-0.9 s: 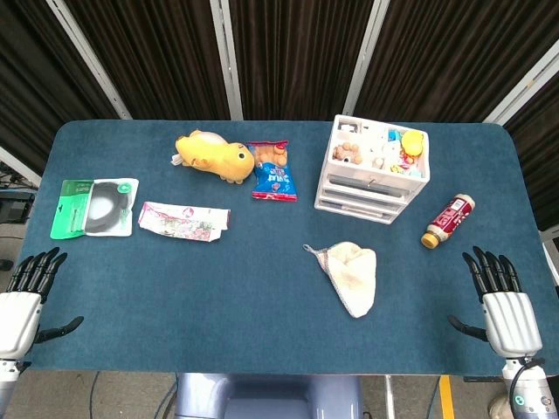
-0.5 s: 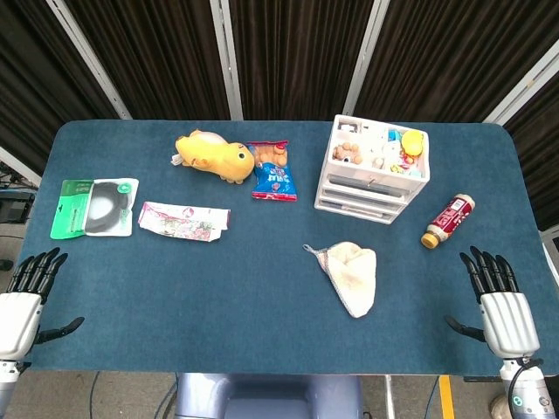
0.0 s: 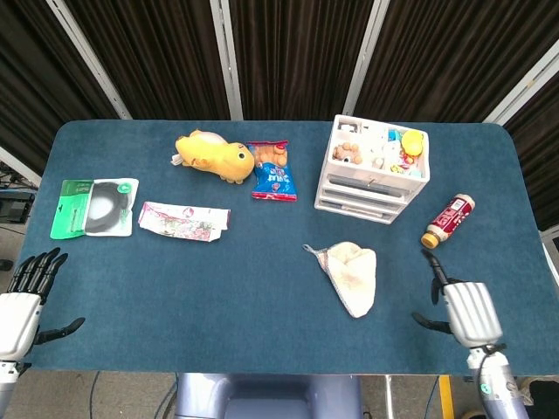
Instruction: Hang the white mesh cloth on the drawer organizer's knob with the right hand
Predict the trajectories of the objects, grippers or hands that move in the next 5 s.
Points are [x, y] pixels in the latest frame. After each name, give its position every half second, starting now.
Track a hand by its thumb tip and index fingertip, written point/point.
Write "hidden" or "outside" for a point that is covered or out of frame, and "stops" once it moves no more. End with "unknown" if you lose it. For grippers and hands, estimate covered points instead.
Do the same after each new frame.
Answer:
white mesh cloth: [351, 276] [351, 276] [351, 276] [347, 270] [341, 264] [354, 252] [371, 240] [380, 236] [379, 238] [385, 239] [386, 243]
right robot hand: [412, 313]/[423, 250] [360, 310]/[361, 259] [350, 290]/[355, 251] [345, 277]/[348, 252] [341, 267]/[347, 249] [354, 258]/[366, 237] [371, 245]/[385, 226] [381, 239]/[396, 221] [381, 243]/[395, 224] [387, 243]/[401, 224] [387, 245]/[402, 228]

